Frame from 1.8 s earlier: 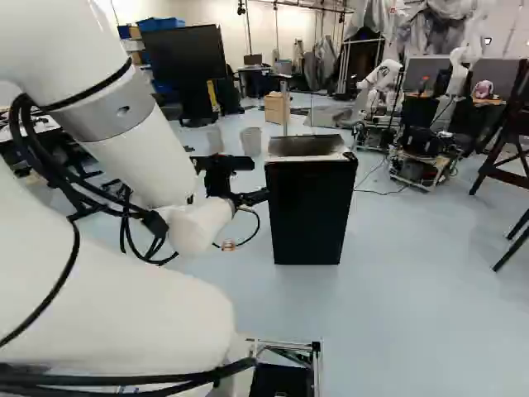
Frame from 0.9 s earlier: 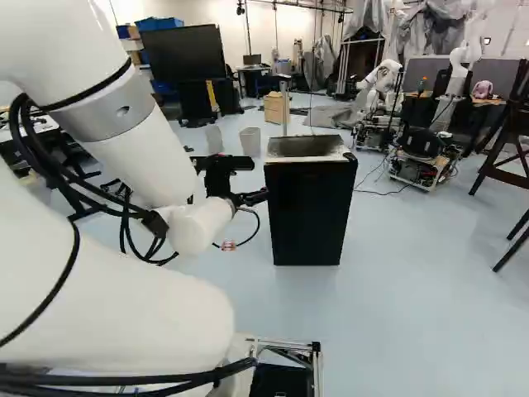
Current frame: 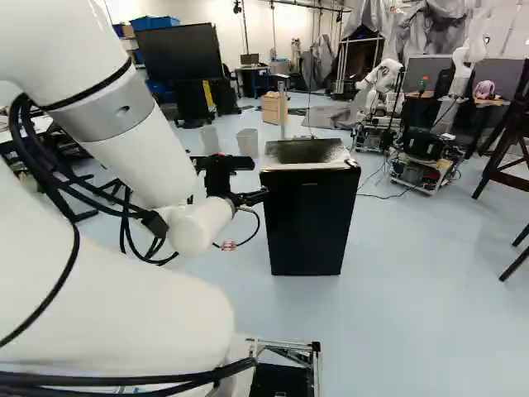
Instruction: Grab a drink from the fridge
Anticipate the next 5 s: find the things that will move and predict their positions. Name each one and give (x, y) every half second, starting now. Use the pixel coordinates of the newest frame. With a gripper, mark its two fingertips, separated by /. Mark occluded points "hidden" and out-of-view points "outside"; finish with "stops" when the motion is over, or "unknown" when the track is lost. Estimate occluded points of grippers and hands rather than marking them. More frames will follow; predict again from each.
black gripper with orange fingertips: (222, 184)/(269, 190) (222, 184)/(268, 190) (222, 184)/(268, 190) (222, 184)/(267, 190) (219, 181)/(263, 188) (218, 181)/(261, 190) (223, 185)/(261, 195) (229, 188)/(261, 200) (234, 190)/(262, 205) (237, 186)/(261, 203) (241, 182)/(260, 201)

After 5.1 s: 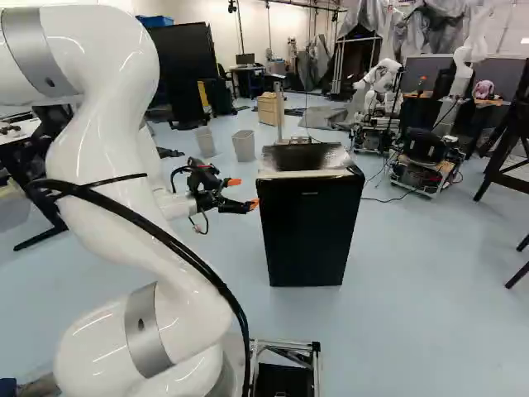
black mini fridge door: (308, 231) (308, 231) (308, 231) (308, 231) (308, 231) (308, 231) (308, 231) (309, 232) (311, 240) (314, 245) (315, 248)
black gripper with orange fingertips: (241, 181)/(260, 201) (247, 178)/(260, 200) (249, 175)/(262, 198) (252, 175)/(265, 197) (252, 177)/(265, 196) (254, 179)/(266, 197) (257, 179)/(270, 198) (258, 183)/(271, 202) (258, 191)/(272, 210) (267, 196)/(279, 217) (283, 203)/(292, 228)

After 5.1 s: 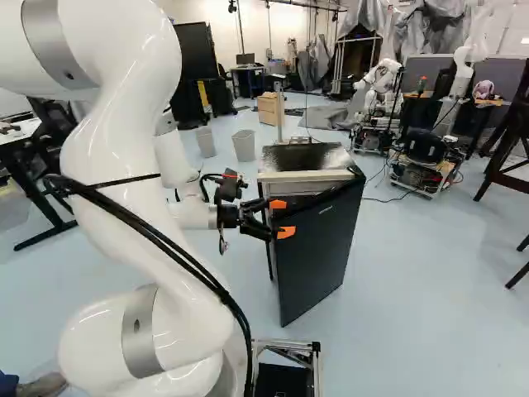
black mini fridge door: (316, 249) (322, 254) (332, 259) (340, 264) (354, 268) (369, 270) (379, 270) stops
black gripper with orange fingertips: (287, 204)/(295, 230) (303, 213)/(310, 241) (322, 220)/(325, 252) (342, 227)/(341, 264) (365, 237)/(360, 277) (391, 245)/(382, 287) (406, 249)/(393, 290) (401, 246)/(391, 288) (381, 234)/(386, 273) (361, 219)/(377, 250) (343, 212)/(368, 235)

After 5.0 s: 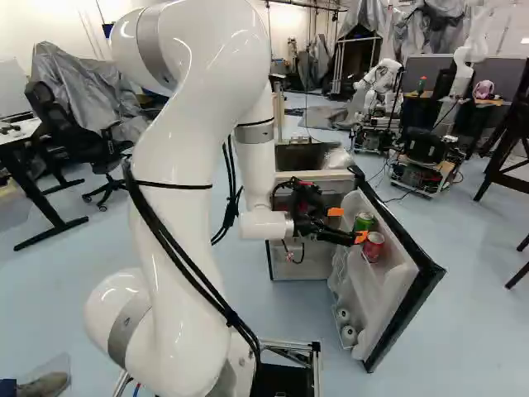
black gripper with orange fingertips: (343, 212)/(368, 235) (327, 211)/(354, 227) (308, 211)/(337, 222) (293, 213)/(323, 218) (288, 216)/(320, 222) (286, 219)/(319, 225) (284, 222)/(317, 227) stops

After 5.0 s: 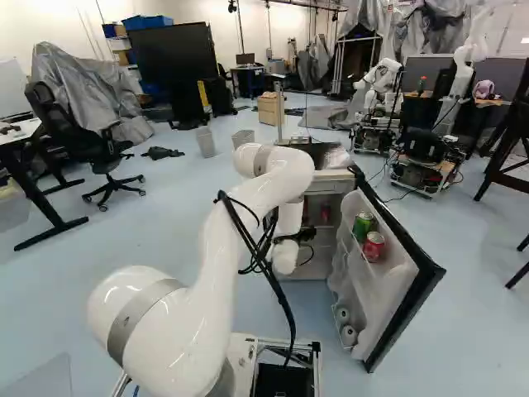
black gripper with orange fingertips: (282, 222)/(313, 227) (282, 222)/(313, 227) (282, 219)/(313, 224) (282, 217)/(312, 221) (282, 214)/(312, 218) (282, 212)/(312, 216) (282, 211)/(312, 215) (282, 209)/(312, 213) (282, 208)/(312, 213) (282, 209)/(310, 213) (283, 211)/(301, 213)

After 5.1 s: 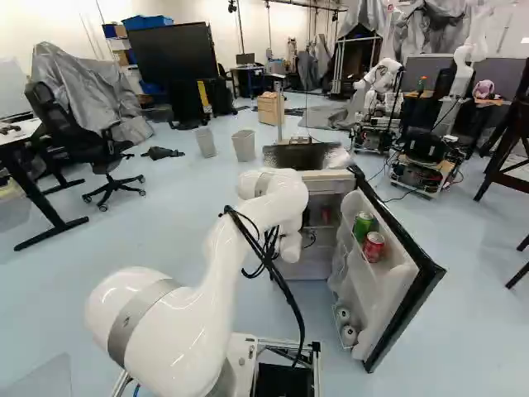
black gripper with orange fingertips: (283, 211)/(299, 213) (283, 210)/(299, 211) (285, 211)/(300, 213) (286, 216)/(302, 218) (288, 222)/(303, 223) (289, 227)/(305, 228) (290, 227)/(306, 229) (289, 226)/(305, 228) (287, 224)/(304, 226) (286, 223)/(303, 224) (285, 219)/(303, 221)

